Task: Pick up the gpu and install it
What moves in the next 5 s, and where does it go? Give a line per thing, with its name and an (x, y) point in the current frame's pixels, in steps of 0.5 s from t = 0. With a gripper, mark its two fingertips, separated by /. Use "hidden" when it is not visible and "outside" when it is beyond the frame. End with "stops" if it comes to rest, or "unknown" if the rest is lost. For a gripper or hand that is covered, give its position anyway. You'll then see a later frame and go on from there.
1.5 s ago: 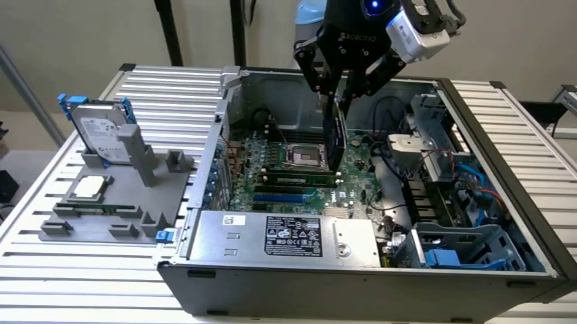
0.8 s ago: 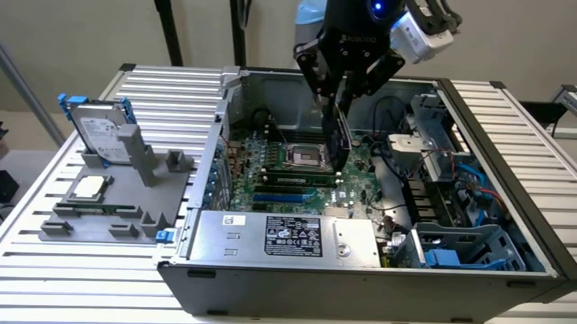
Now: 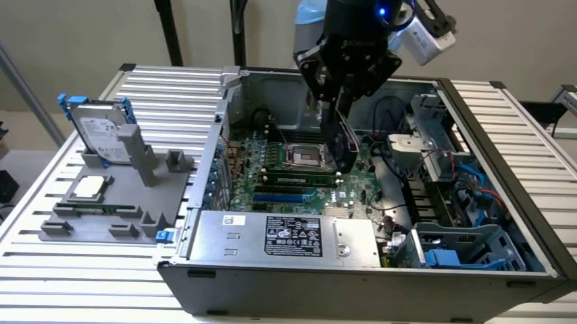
graphics card with black cooler: (334, 133) (333, 134) (333, 134) (332, 135) (332, 136) (332, 137) (331, 138) (331, 139) (331, 140) stops
gripper: (339, 118)/(328, 120) (339, 120)/(328, 122) (339, 122)/(329, 124) (339, 123)/(329, 127) (338, 125)/(330, 129) (338, 127)/(330, 131) (337, 129)/(331, 134) (337, 130)/(331, 136) (337, 133)/(332, 139) (336, 135)/(332, 142) (335, 138)/(332, 144)

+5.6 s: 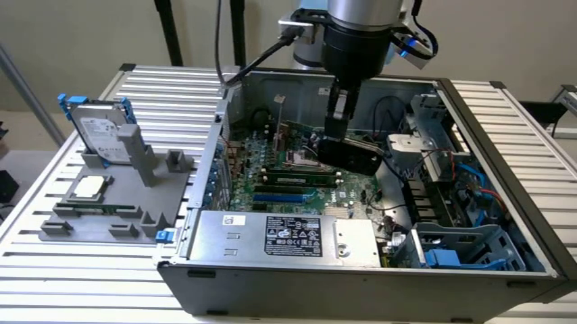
graphics card with black cooler: (328, 147) (328, 148) (324, 150) (315, 152) (306, 154) (300, 159) (293, 163) (286, 168) (281, 172) stops
gripper: (335, 141)/(333, 148) (334, 143)/(333, 151) (331, 145)/(331, 153) (318, 146)/(317, 153) (310, 149)/(310, 157) (307, 155)/(307, 163) (301, 160)/(300, 168) (291, 164)/(290, 172) (286, 168)/(285, 176) stops

